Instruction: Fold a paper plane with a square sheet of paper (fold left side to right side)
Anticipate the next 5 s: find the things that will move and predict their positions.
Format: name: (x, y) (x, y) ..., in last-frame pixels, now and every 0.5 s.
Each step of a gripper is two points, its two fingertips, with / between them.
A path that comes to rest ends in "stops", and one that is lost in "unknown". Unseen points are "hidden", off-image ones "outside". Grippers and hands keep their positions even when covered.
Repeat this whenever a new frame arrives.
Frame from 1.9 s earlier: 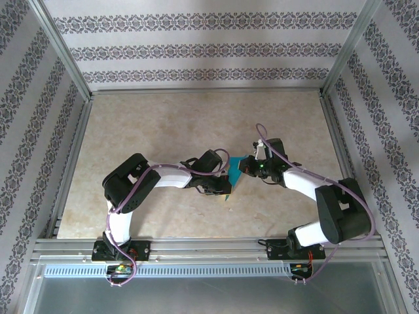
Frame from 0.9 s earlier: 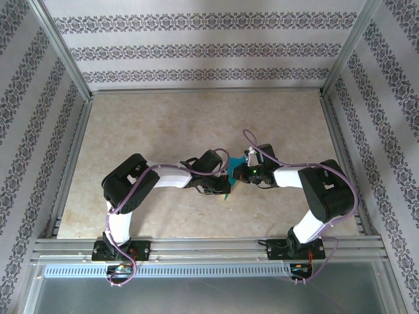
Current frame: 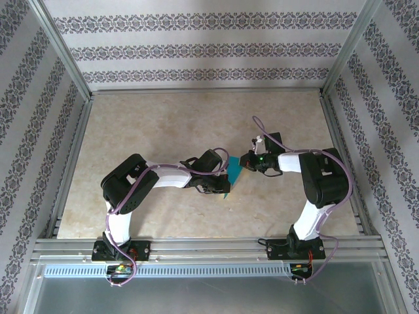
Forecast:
robot's left gripper: (229, 192)/(229, 192) (228, 192)/(228, 192) (228, 192)/(228, 192) (228, 192)/(228, 192) (227, 192)/(228, 192) (227, 191)/(228, 190) (224, 195)/(225, 195) (224, 196)/(224, 196) (223, 197)/(224, 197) (221, 199)/(221, 199) (219, 196)/(219, 196)
robot's right gripper: (240, 163)/(240, 163) (246, 152)/(246, 153) (248, 151)/(248, 151) (231, 175)/(231, 175) (230, 180)/(230, 180) stops

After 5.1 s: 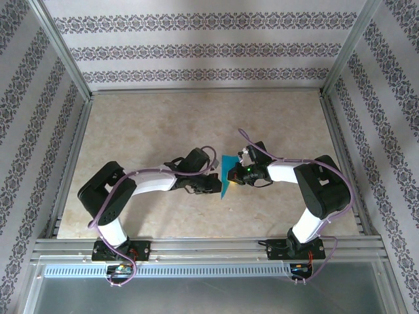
robot's left gripper: (221, 191)/(222, 191) (227, 188)/(227, 188) (225, 190)/(226, 190) (225, 190)/(226, 190) (225, 190)/(225, 190) (225, 189)/(225, 189) (223, 189)/(223, 189) (222, 189)/(222, 189) (226, 180)/(226, 180) (226, 183)/(227, 183) (222, 187)/(222, 187)
robot's right gripper: (228, 180)/(228, 180) (227, 179)/(227, 180) (228, 176)/(228, 176) (228, 180)/(228, 180) (229, 174)/(230, 175) (227, 172)/(227, 172) (225, 169)/(225, 169) stops

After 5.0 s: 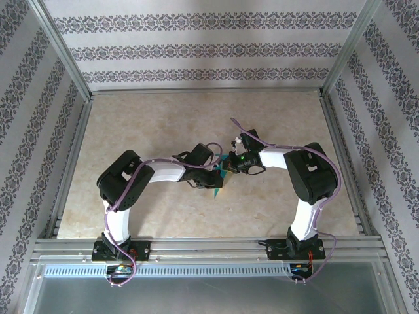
blue folded paper plane: (221, 169) (220, 169) (219, 169) (219, 169) (219, 169) (218, 169) (217, 168) (218, 169) (219, 170) (221, 171) (224, 160)
robot's left gripper: (222, 187)/(222, 187) (220, 185)/(220, 185) (223, 189)/(223, 189) (221, 190)/(221, 190) (218, 194)/(218, 194) (218, 194)/(218, 194) (214, 201)/(215, 201) (202, 180)/(204, 180) (182, 173)/(189, 172) (176, 172)/(184, 171) (168, 169)/(181, 167)
robot's right gripper: (223, 169)/(223, 169) (222, 169)/(222, 169) (221, 169)/(221, 169) (221, 169)/(221, 169) (221, 169)/(221, 169) (221, 169)/(221, 169) (219, 168)/(219, 169) (218, 161)/(230, 163) (214, 168)/(226, 166) (224, 169)/(226, 169) (231, 154)/(232, 154)

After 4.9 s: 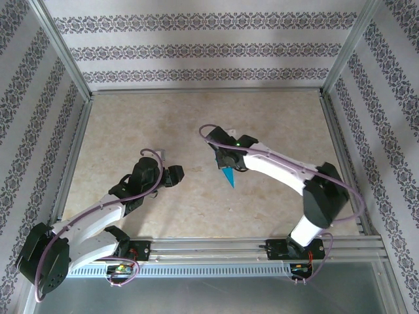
blue folded paper plane: (225, 163) (221, 150) (198, 148) (201, 157) (203, 166) (204, 169) (205, 169) (207, 169) (209, 170) stops
robot's left gripper: (171, 171)/(182, 169) (160, 168)/(174, 163) (155, 171)/(168, 163) (155, 171)/(167, 163) (168, 172)/(179, 165) (187, 166)/(196, 161) (195, 167)/(200, 164) (196, 167)/(197, 166) (199, 166)/(199, 166) stops
robot's right gripper: (230, 157)/(230, 157) (228, 149)/(228, 149) (203, 148)/(204, 148) (199, 163)/(199, 163) (207, 168)/(207, 168) (208, 169)/(208, 169) (208, 169)/(208, 169) (213, 169)/(215, 170) (218, 167)/(225, 169) (209, 168)/(218, 169) (204, 173)/(214, 173)

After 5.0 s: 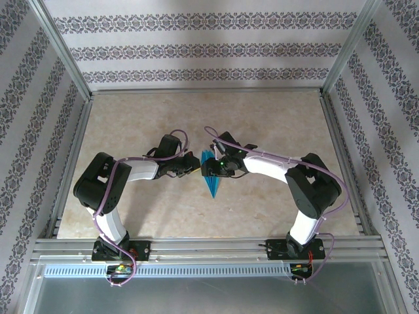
blue folded paper plane: (210, 171) (210, 171) (210, 171) (210, 171) (212, 152) (210, 135) (208, 129) (209, 133) (210, 134) (211, 135) (213, 135)
robot's left gripper: (201, 166)/(201, 166) (202, 167)/(202, 167) (202, 167)/(202, 166) (202, 167)/(202, 166) (186, 153)/(195, 150) (162, 169)/(177, 166) (154, 175)/(172, 172) (150, 176)/(170, 173) (150, 177)/(170, 174) stops
robot's right gripper: (204, 173)/(214, 174) (205, 176)/(216, 175) (211, 177)/(216, 176) (211, 181)/(213, 180) (213, 170)/(214, 170) (214, 137)/(214, 137) (209, 136)/(209, 136) (211, 141)/(211, 141) (209, 142)/(214, 142) (211, 142)/(218, 143) (210, 141)/(218, 141)

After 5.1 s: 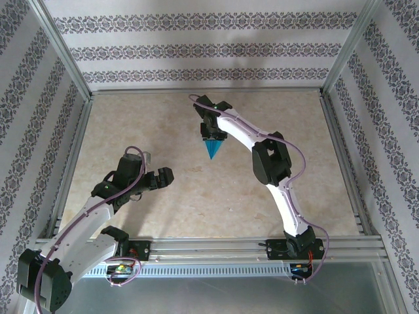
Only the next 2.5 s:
robot's left gripper: (151, 180)/(171, 175) (137, 171)/(158, 164) (115, 156)/(138, 150) (110, 157)/(134, 153) (120, 151)/(142, 150) (123, 146)/(145, 146)
robot's right gripper: (210, 138)/(218, 138) (222, 123)/(238, 122) (277, 143)/(301, 147) (272, 145)/(294, 146) (270, 142)/(291, 142) (270, 142)/(292, 142)

